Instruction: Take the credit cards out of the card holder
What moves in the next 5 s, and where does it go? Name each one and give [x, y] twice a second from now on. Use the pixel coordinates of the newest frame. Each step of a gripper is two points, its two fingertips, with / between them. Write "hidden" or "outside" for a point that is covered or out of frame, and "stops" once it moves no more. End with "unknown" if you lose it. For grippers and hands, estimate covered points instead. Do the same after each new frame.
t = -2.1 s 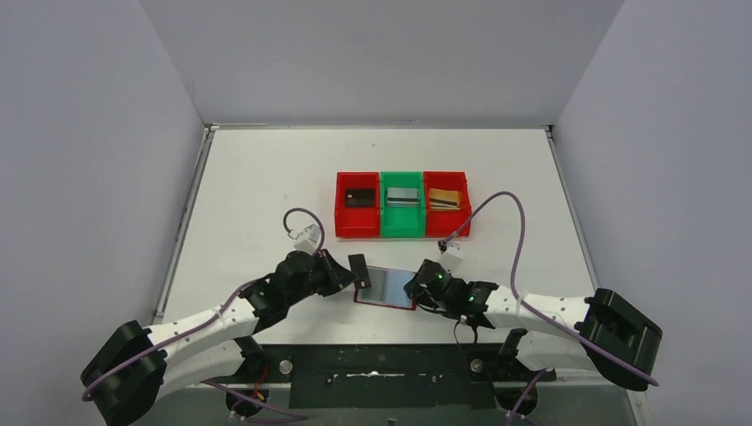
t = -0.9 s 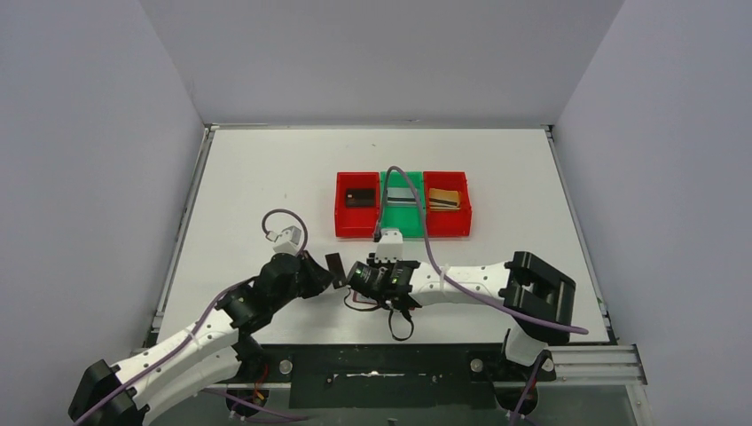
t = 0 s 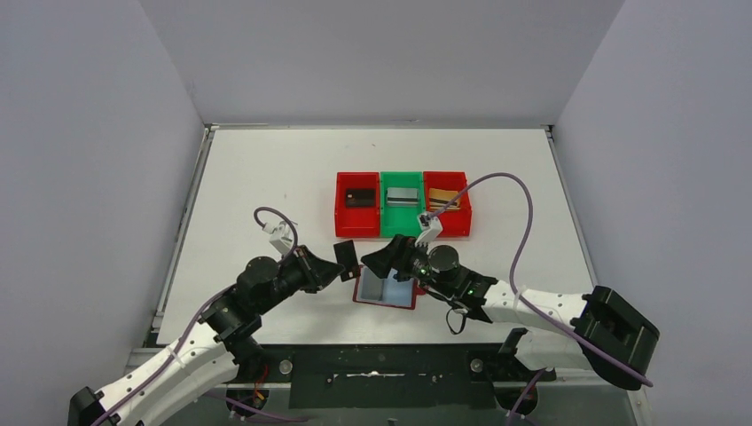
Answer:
black credit card: [347, 260] [356, 262] [356, 262] [360, 259] [371, 237] [371, 218] [365, 204] [362, 196] hidden hidden hidden
robot's left gripper: [342, 266]/[343, 266] [352, 266]/[352, 267] [351, 266]/[352, 266] [331, 266]/[349, 265] [284, 245]/[315, 239] [255, 243]/[291, 233] [238, 240]/[273, 226] stops
robot's right gripper: [363, 258]/[382, 257] [355, 261]/[362, 258] [359, 257]/[361, 256] [360, 260]/[361, 259] [372, 233]/[374, 232] [365, 222]/[368, 220] [351, 208]/[353, 205] [353, 205]/[353, 201] [357, 199]/[357, 196] [358, 196]/[358, 193] [359, 195]/[360, 190]

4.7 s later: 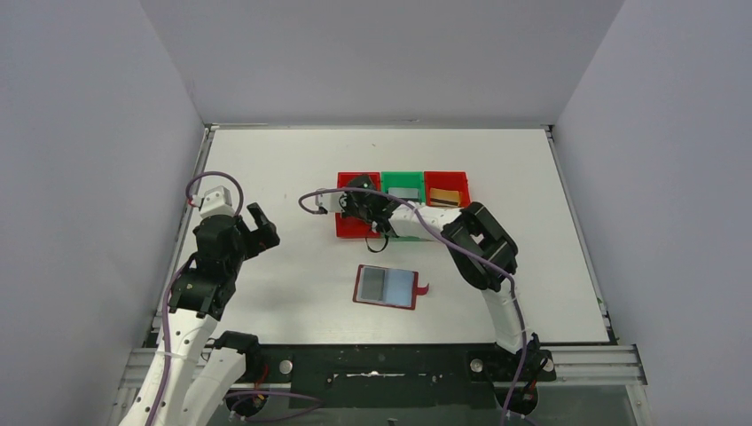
robot's right gripper: [359, 195]/[359, 191] [359, 196]/[360, 189] [361, 200]/[362, 184] [361, 202]/[364, 179] [356, 201]/[363, 175] [359, 190]/[392, 176] [358, 271]/[389, 269] [364, 281]/[389, 280] [364, 283]/[383, 283] [370, 283]/[378, 283] [372, 282]/[375, 282]

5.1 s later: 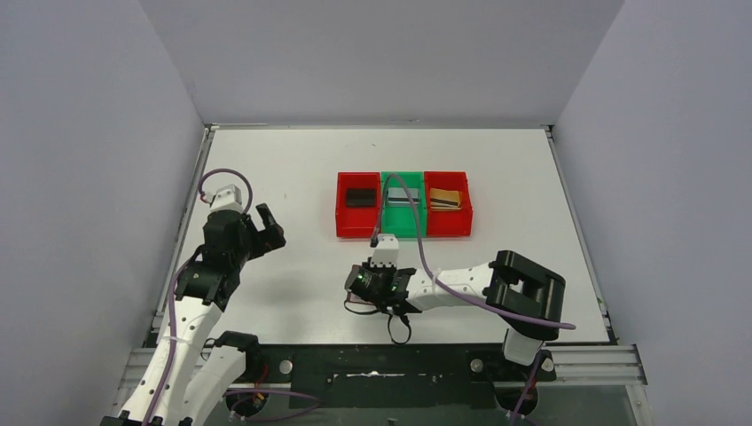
robot's left gripper: [246, 240]/[280, 228] [298, 257]/[322, 250] [338, 272]/[357, 270] [354, 284]/[369, 283] [364, 288]/[372, 288] [368, 286]/[373, 286] [379, 282]/[384, 282] [393, 289]/[399, 289] [380, 278]/[389, 278] [360, 277]/[373, 276] [367, 285]/[380, 285]
robot's right gripper: [372, 282]/[375, 282] [377, 283]/[380, 283] [375, 280]/[378, 281] [377, 281]/[379, 282] [380, 283]/[382, 284] [380, 280]/[387, 282] [396, 271]/[409, 275] [411, 272]/[427, 280] [408, 276]/[422, 281] [391, 284]/[399, 285] [396, 289]/[403, 291]

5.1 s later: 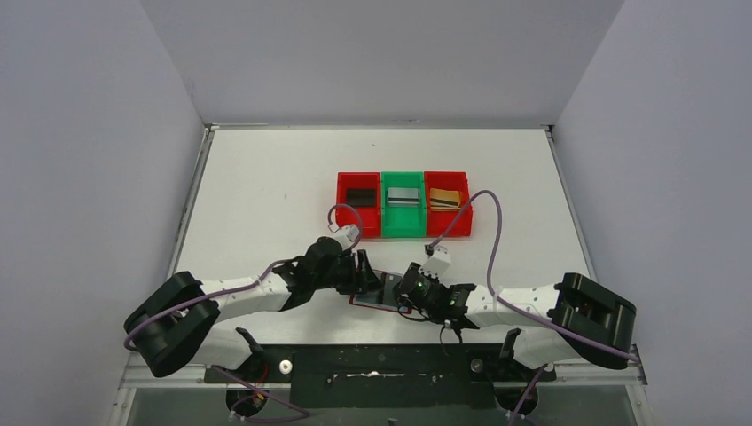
robot's right gripper: [395, 289]/[402, 291] [394, 287]/[400, 290] [395, 287]/[401, 289] [398, 288]/[404, 291] [399, 288]/[405, 291] [399, 287]/[405, 290] [401, 287]/[407, 290] [400, 286]/[406, 289] [401, 285]/[407, 289] [397, 273]/[405, 276] [393, 284]/[401, 286]

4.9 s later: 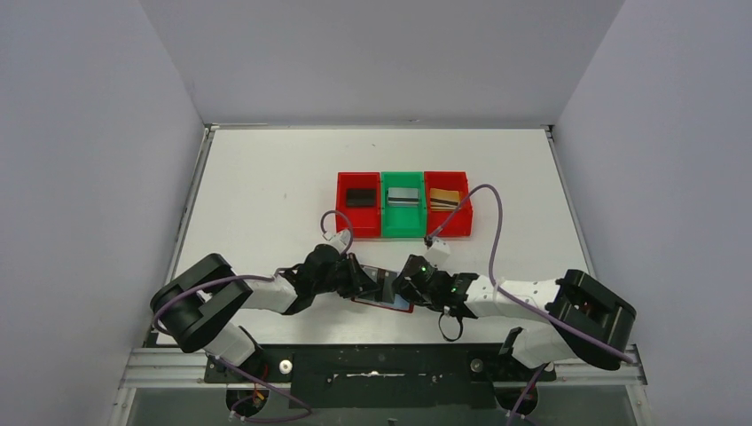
black credit card: [387, 287] [384, 286] [384, 286] [365, 279] [337, 272] [329, 270] [328, 266] [334, 255] stops
robot's left gripper: [377, 286]/[378, 286] [375, 288]/[377, 287] [377, 287]/[378, 287] [360, 279]/[361, 279] [333, 275]/[334, 275] [324, 274]/[325, 273] [323, 270]/[324, 270] [338, 266]/[339, 265] [326, 247]/[327, 247] [330, 252]/[330, 252] [330, 254]/[330, 254]
robot's right gripper: [394, 284]/[402, 287] [393, 282]/[400, 285] [392, 282]/[400, 285] [390, 275]/[401, 277] [371, 275]/[392, 277] [383, 278]/[401, 278] [373, 268]/[403, 269] [371, 247]/[395, 246] [362, 244]/[375, 243] [345, 249]/[354, 248] [343, 249]/[345, 248]

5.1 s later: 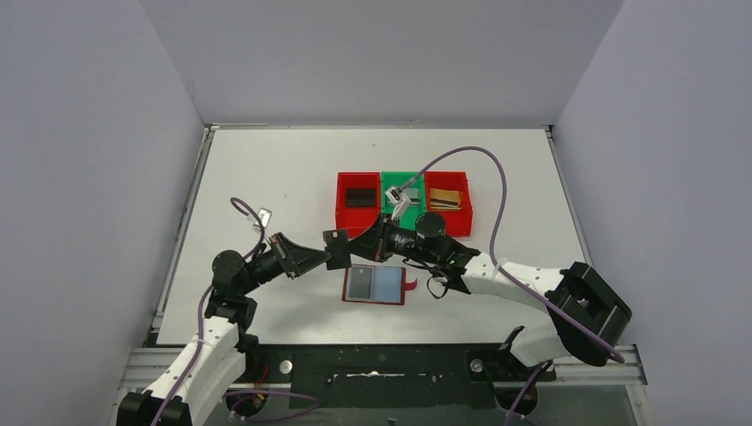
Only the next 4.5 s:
black credit card: [336, 249] [344, 251] [358, 236] [367, 227] hidden hidden [362, 197] hidden hidden hidden
robot's left gripper: [330, 253]/[330, 253] [322, 250]/[331, 247] [274, 230]/[300, 221] [254, 232]/[286, 224] [241, 235]/[273, 223] [237, 236]/[271, 224] stops
robot's right gripper: [343, 248]/[344, 248] [349, 248]/[351, 248] [364, 241]/[367, 241] [367, 226]/[370, 224] [363, 213]/[365, 211] [360, 208]/[360, 205] [358, 201]/[359, 198] [359, 192]/[360, 189] [360, 196]/[361, 192] [362, 202]/[363, 193]

